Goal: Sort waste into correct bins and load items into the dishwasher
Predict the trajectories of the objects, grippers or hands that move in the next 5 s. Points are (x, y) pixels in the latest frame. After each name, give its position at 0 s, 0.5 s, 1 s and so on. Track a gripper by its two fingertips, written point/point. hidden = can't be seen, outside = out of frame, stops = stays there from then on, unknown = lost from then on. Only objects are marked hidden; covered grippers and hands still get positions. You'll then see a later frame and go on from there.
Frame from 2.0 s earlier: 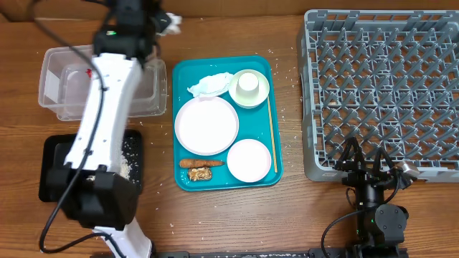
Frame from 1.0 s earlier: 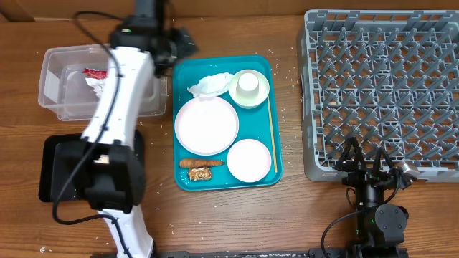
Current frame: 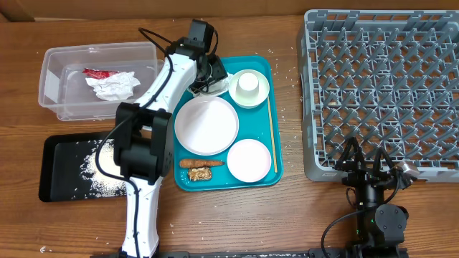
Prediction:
crumpled white napkin: (211, 85) (211, 85) (205, 68) (189, 56) (141, 73) (125, 79) (125, 79) (125, 79) hidden hidden (125, 79)
robot's left gripper: (205, 84)/(222, 75) (201, 86)/(218, 82) (205, 85)/(205, 85) (170, 45)/(170, 45) (87, 72)/(115, 49) (113, 75)/(143, 54) (135, 76)/(168, 57) (115, 85)/(155, 65) (131, 86)/(172, 70) (123, 82)/(166, 66) (122, 80)/(164, 64)

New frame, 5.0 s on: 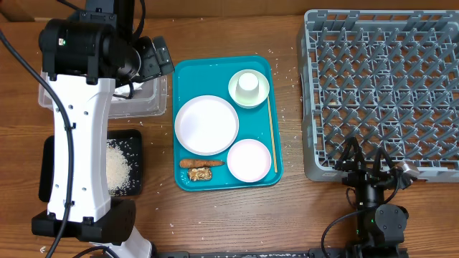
robot's left gripper: (122, 80)/(164, 64) (108, 79)/(151, 63) (106, 76)/(150, 59) (96, 73)/(139, 55) (85, 77)/(128, 57) stops
robot's right gripper: (352, 138)/(380, 148) (365, 134)/(366, 145) (350, 137)/(348, 144) (339, 140)/(344, 137) (305, 101)/(331, 104) (247, 78)/(282, 76) (238, 60)/(272, 56) (226, 79)/(259, 73) (229, 81)/(261, 77) (238, 86)/(260, 83) (278, 42)/(301, 45)

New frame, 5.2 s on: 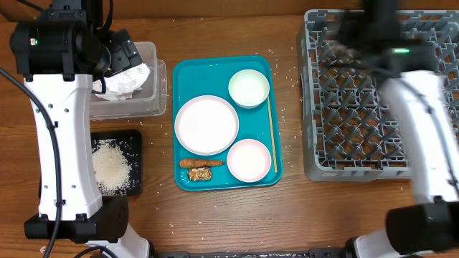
white bowl: (249, 89) (249, 89) (249, 89) (249, 89) hidden (249, 89) (258, 81) (271, 71) (284, 61) (307, 57) (332, 56)
robot's right gripper: (357, 22)/(382, 32) (429, 55)/outside (391, 53)/(416, 80) (249, 61)/(278, 76) (192, 89)/(225, 92) (201, 86)/(232, 87) (217, 85)/(244, 86) (230, 89)/(235, 89) (255, 61)/(255, 61) (385, 19)/(385, 19) (357, 33)/(357, 33)

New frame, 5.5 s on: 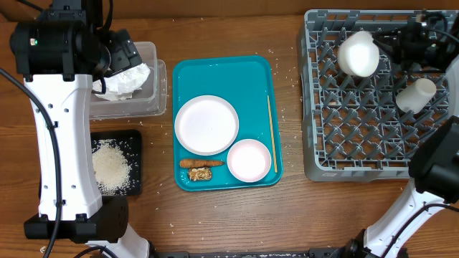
white bowl: (358, 54) (357, 55) (356, 56) (355, 57) (369, 36) (358, 36) (358, 43) (370, 60) (373, 72) hidden (372, 73)
robot's right gripper: (376, 36)/(376, 39) (392, 45)/(393, 50) (323, 32)/(352, 39) (336, 53)/(348, 55) (354, 28)/(354, 28) (361, 20)/(361, 20) (365, 31)/(365, 34) (404, 45)/(405, 52) (446, 22)/(454, 34) (326, 66)/(359, 87) (246, 106)/(283, 121)

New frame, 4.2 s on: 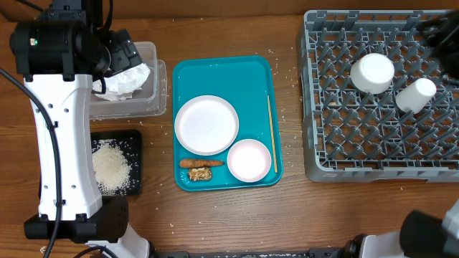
small pink bowl: (249, 161) (249, 161) (249, 161) (249, 161) (249, 161) (249, 161) (250, 161) (258, 164) (279, 146) (318, 120) (357, 93)
robot's right gripper: (413, 29)/(429, 48) (279, 84)/(313, 101) (238, 103)/(275, 117) (228, 113)/(262, 128) (225, 116)/(257, 130) (224, 130)/(252, 141) (225, 150)/(247, 156) (237, 159)/(241, 161) (266, 113)/(266, 113) (357, 59)/(357, 60) (360, 71)/(360, 71)

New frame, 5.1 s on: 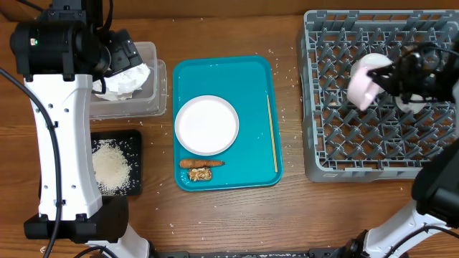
small pink bowl: (364, 88) (373, 106) (382, 125) stops
pale pink plate: (207, 125) (207, 125) (207, 125) (207, 125) (207, 125) (207, 125) (207, 125) (218, 100) (323, 27) (356, 33) (360, 43)
robot's right gripper: (369, 75)/(369, 75) (390, 88)/(390, 90) (436, 100)/(441, 112) (370, 76)/(391, 94) (239, 89)/(269, 93) (233, 117)/(248, 119) (234, 121)/(243, 122) (246, 110)/(246, 110) (378, 34)/(378, 34) (392, 33)/(392, 33) (385, 45)/(385, 45)

